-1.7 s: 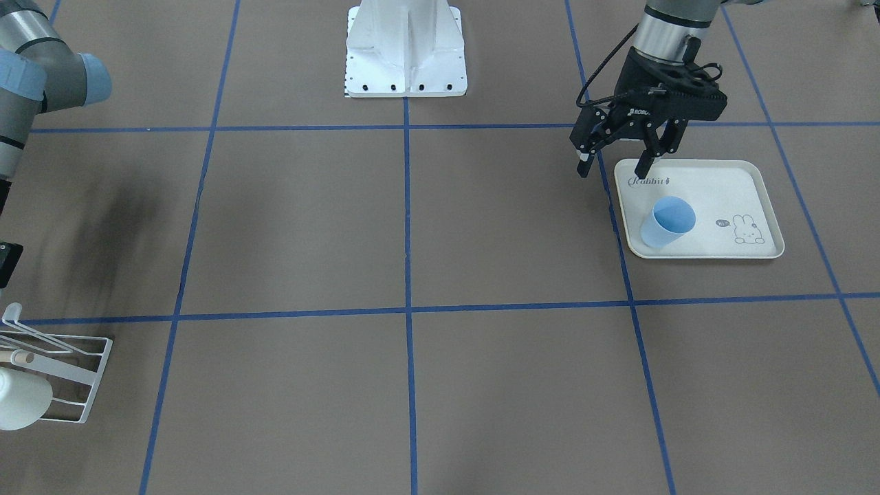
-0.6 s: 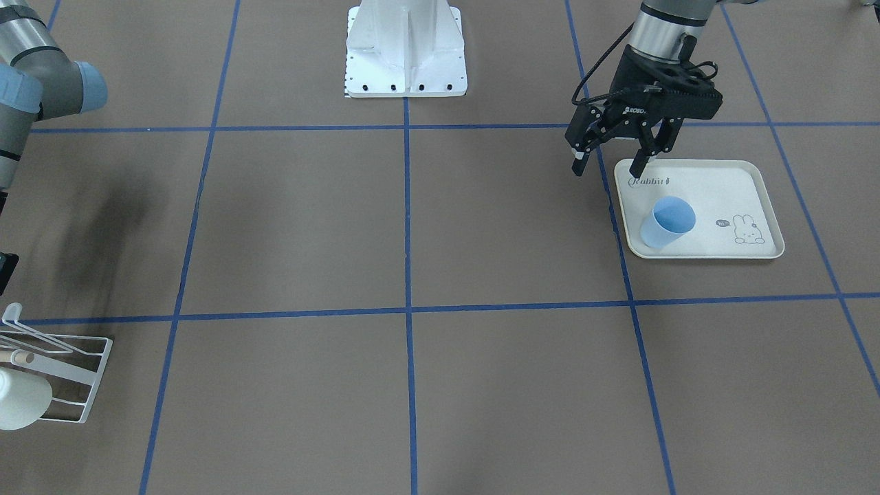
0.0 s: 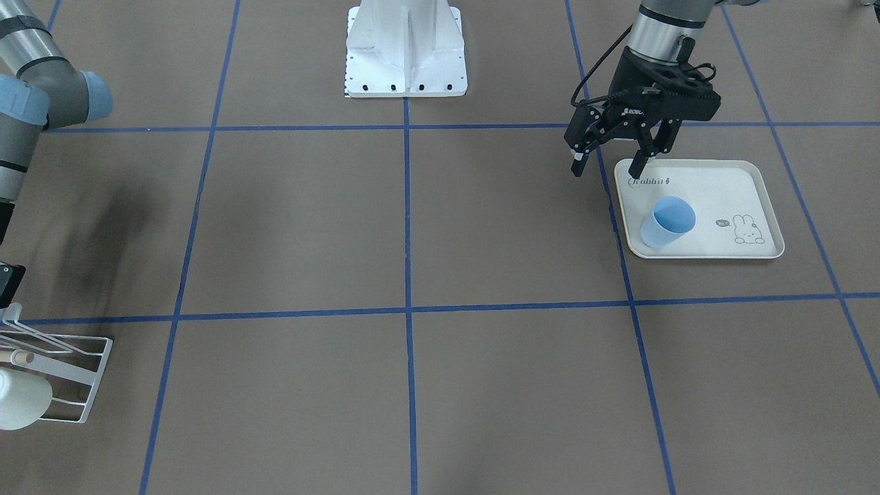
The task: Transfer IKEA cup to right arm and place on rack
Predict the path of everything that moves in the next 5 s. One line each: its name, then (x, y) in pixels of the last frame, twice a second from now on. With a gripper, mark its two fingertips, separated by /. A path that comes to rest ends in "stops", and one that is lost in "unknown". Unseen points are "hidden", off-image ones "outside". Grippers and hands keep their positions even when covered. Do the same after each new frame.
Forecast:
robot's left gripper: (631, 177)/(578, 174) (631, 177)/(578, 174) (631, 175)/(578, 173) (653, 177)/(599, 174) (713, 196)/(657, 195) (736, 208)/(682, 207) (732, 211)/(682, 212) (735, 221)/(686, 222) (727, 221)/(680, 222) (715, 218)/(671, 218) (682, 217)/(672, 218)
robot's right gripper: outside outside outside outside (38, 276)/outside (174, 238)/(139, 256) (232, 221)/(200, 241) stops

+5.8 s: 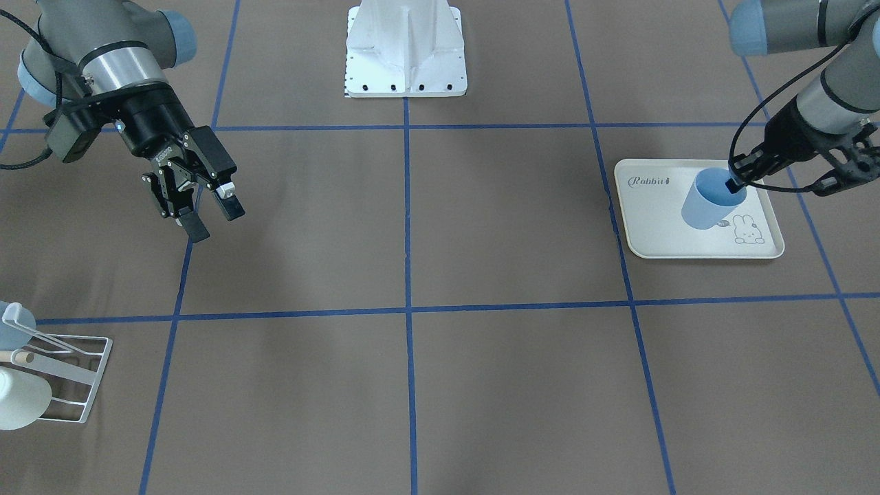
light blue cup: (712, 198) (697, 211) (629, 218) (573, 189) (525, 144) (480, 105) (456, 110) (432, 115) (412, 118) (403, 115) (400, 113)
robot's left gripper: (731, 189)/(729, 189) (716, 193)/(714, 194) (642, 211)/(642, 211) (579, 168)/(579, 168) (541, 126)/(541, 126) (475, 106)/(476, 106) (445, 121)/(446, 121) (434, 121)/(435, 120) (411, 115)/(412, 115) (405, 113)/(406, 113) (401, 111)/(402, 110)
robot's right gripper: (238, 219)/(205, 240) (251, 211)/(222, 233) (290, 187)/(274, 209) (330, 141)/(321, 172) (368, 109)/(363, 144) (391, 109)/(383, 143) (397, 109)/(388, 142) (401, 112)/(391, 144) stops

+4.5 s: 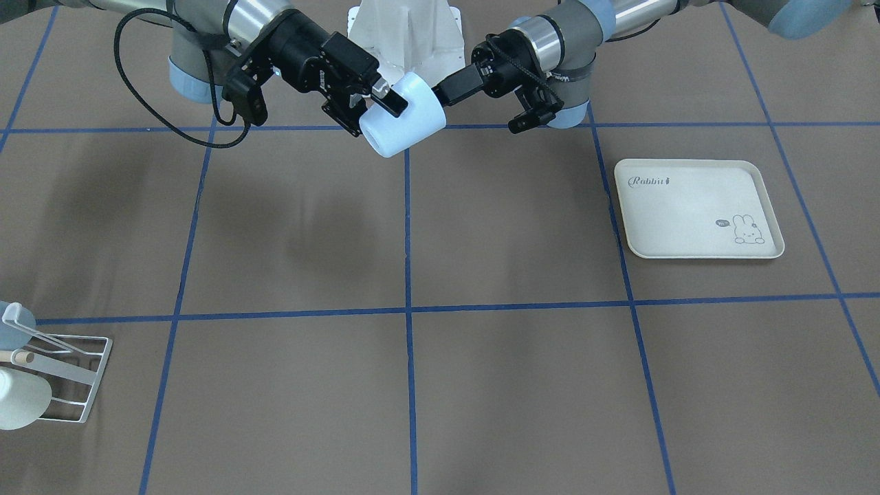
light blue cup: (403, 115) (400, 114) (398, 112) (387, 120) (312, 199) (238, 279) (162, 300) (87, 308) (11, 316) stops
robot's left gripper: (406, 114)/(406, 113) (401, 111)/(402, 110) (398, 106)/(406, 98) (405, 106)/(424, 87) (436, 138)/(440, 106) (478, 195)/(454, 162) (534, 229)/(495, 207) (601, 230)/(556, 216) (640, 216)/(589, 207) stops
robot's right gripper: (404, 113)/(394, 143) (404, 114)/(394, 144) (405, 122)/(398, 144) (383, 139)/(378, 162) (316, 210)/(305, 232) (243, 294)/(218, 306) (166, 343)/(127, 345) (49, 350)/outside outside outside (9, 325)/outside

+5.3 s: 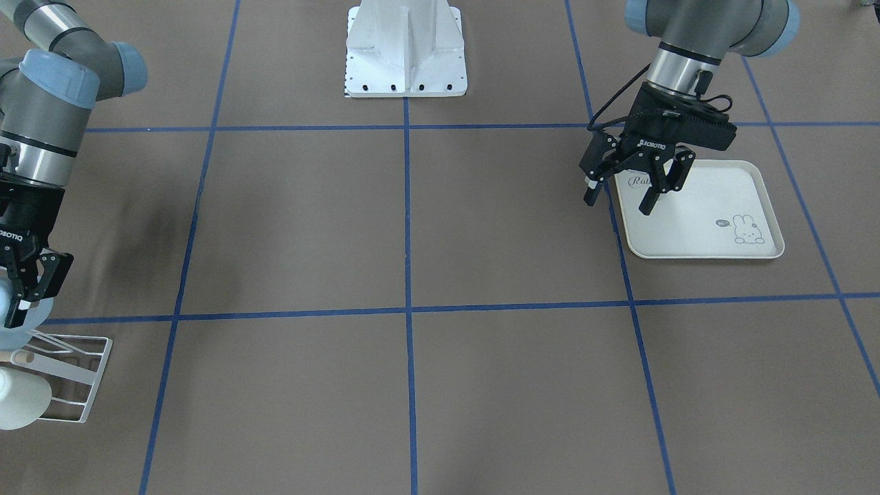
light blue cup: (14, 307) (16, 309) (18, 311) (19, 314) (18, 315) (17, 316) (23, 319) (31, 323) (39, 327) stops
robot's left gripper: (641, 213)/(590, 204) (641, 213)/(590, 205) (642, 214)/(590, 205) (642, 214)/(590, 205) (641, 214)/(590, 205) (640, 213)/(589, 205) (640, 214)/(589, 205) (643, 214)/(592, 205) (725, 224)/(664, 215) (859, 224)/(791, 212) outside/(870, 190)
robot's right gripper: (10, 327)/outside (11, 330)/outside (18, 336)/outside (25, 336)/outside (25, 336)/outside (23, 338)/outside (35, 336)/outside (41, 320)/outside outside outside outside

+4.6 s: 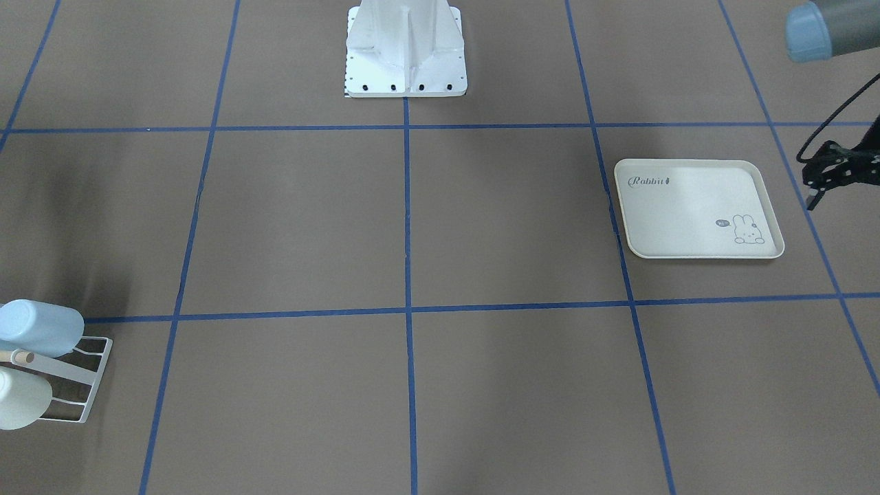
robot's left gripper: outside/(812, 207) outside/(878, 185) outside outside outside outside outside outside outside outside outside

